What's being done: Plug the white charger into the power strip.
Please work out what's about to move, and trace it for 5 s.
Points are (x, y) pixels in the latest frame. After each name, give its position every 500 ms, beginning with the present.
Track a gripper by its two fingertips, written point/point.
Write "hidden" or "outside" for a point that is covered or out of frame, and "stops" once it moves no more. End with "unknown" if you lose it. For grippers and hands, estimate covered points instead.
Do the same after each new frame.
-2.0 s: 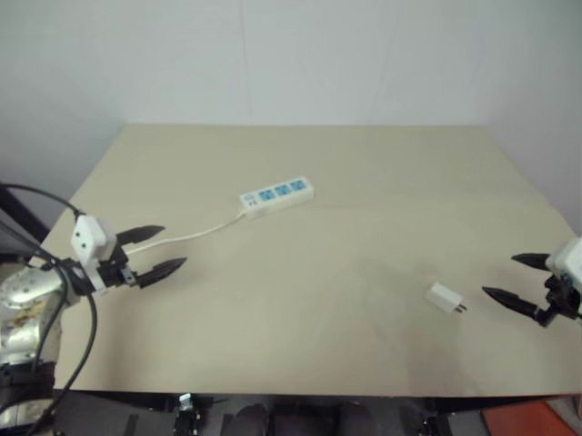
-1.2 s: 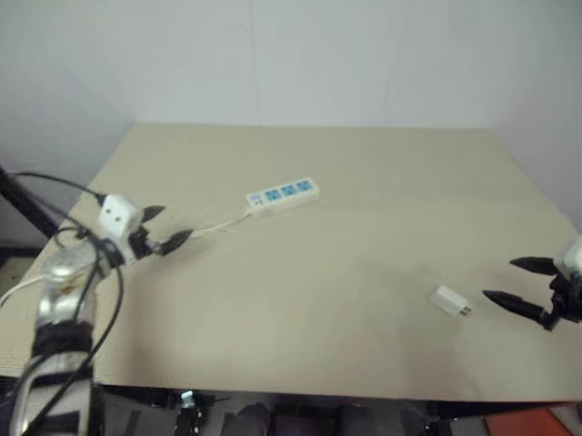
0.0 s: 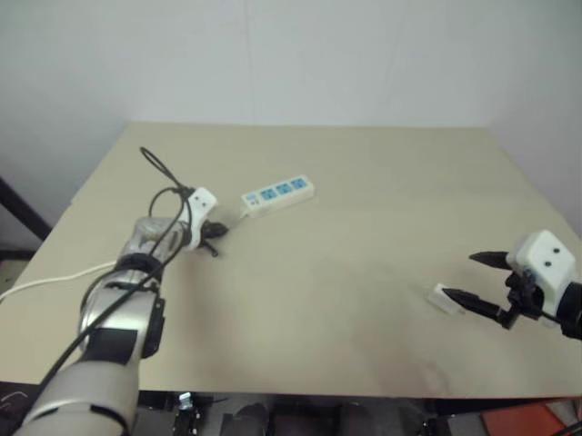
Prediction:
white power strip with blue sockets: (278, 196) (277, 220) (281, 248) (280, 248) (281, 247) (284, 246) (288, 244) (290, 243) (292, 242) (307, 265) (325, 285)
left gripper: (224, 227)/(228, 230) (231, 262)/(236, 267) (220, 281)/(231, 295) (217, 245)/(242, 272) (234, 247)/(259, 273) (246, 249)/(271, 273) (255, 246)/(279, 269) (261, 243)/(283, 266) (263, 244)/(283, 265) (273, 259)/(288, 285) (288, 269)/(294, 301)
right gripper: (468, 256)/(441, 289) (461, 263)/(434, 294) (451, 259)/(426, 290) (455, 257)/(429, 288) (462, 253)/(434, 283) (466, 250)/(436, 279) (468, 250)/(437, 279) (469, 251)/(438, 280) (469, 251)/(438, 279) (469, 251)/(442, 282) (452, 262)/(431, 292)

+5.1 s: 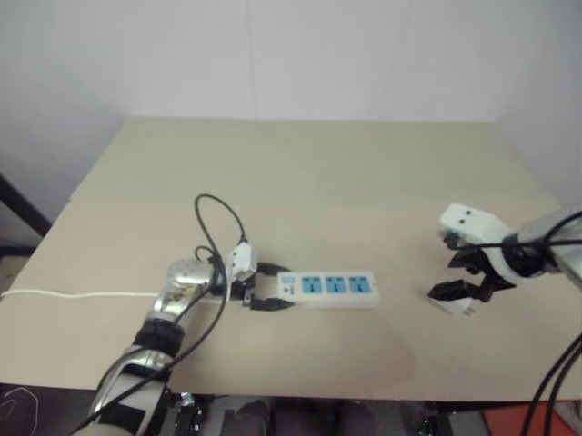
white charger: (447, 298) (447, 298) (450, 298) (453, 292) (369, 251) (333, 251) (318, 264) (319, 268) (319, 273) (321, 276) (320, 278)
right gripper: (447, 265)/(427, 294) (447, 277)/(426, 302) (446, 282)/(426, 302) (444, 277)/(431, 291) (363, 233)/(354, 247) (327, 232)/(322, 245) (312, 246)/(310, 259) (313, 250)/(311, 264) (313, 256)/(311, 270) (315, 259)/(313, 272) (315, 262)/(312, 276)

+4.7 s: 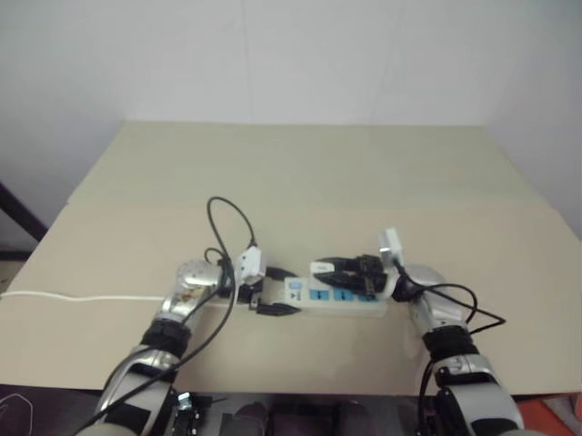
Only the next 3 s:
left gripper: (298, 276)/(302, 310) (298, 277)/(301, 311) (297, 278)/(301, 311) (283, 280)/(285, 316) (265, 283)/(266, 321) (248, 286)/(246, 327) (223, 285)/(228, 323)
right gripper: (315, 261)/(313, 274) (315, 263)/(312, 277) (313, 265)/(310, 279) (334, 262)/(331, 283) (360, 258)/(357, 287) (387, 253)/(384, 291) (407, 259)/(405, 297)

